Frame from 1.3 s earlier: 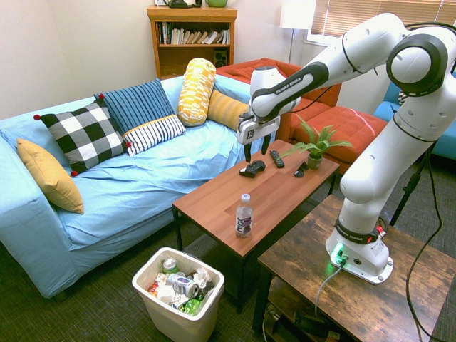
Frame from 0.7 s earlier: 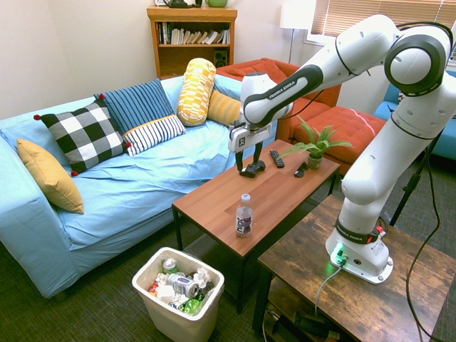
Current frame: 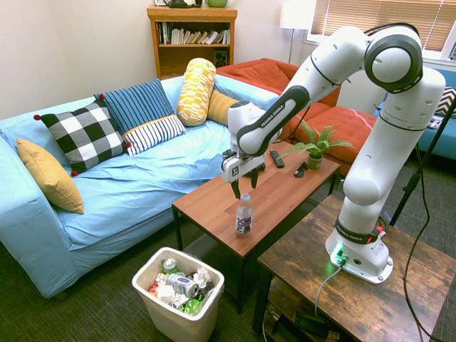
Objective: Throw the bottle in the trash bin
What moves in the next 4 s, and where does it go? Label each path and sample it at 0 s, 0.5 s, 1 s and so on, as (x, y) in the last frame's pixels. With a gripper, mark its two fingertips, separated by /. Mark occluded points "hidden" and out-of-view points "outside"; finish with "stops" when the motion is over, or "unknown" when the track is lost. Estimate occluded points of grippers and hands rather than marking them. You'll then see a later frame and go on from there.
clear plastic water bottle: (244, 217) (244, 217) (244, 217) (232, 216) (213, 214) (194, 212) (176, 234) (166, 258) (168, 262)
robot gripper: (238, 199)/(254, 188) (239, 202)/(254, 192) (240, 206)/(254, 196) (229, 207)/(242, 198) (211, 207)/(222, 198) (193, 206)/(201, 199) (175, 230)/(181, 223) (163, 256)/(169, 248) (165, 261)/(172, 252)

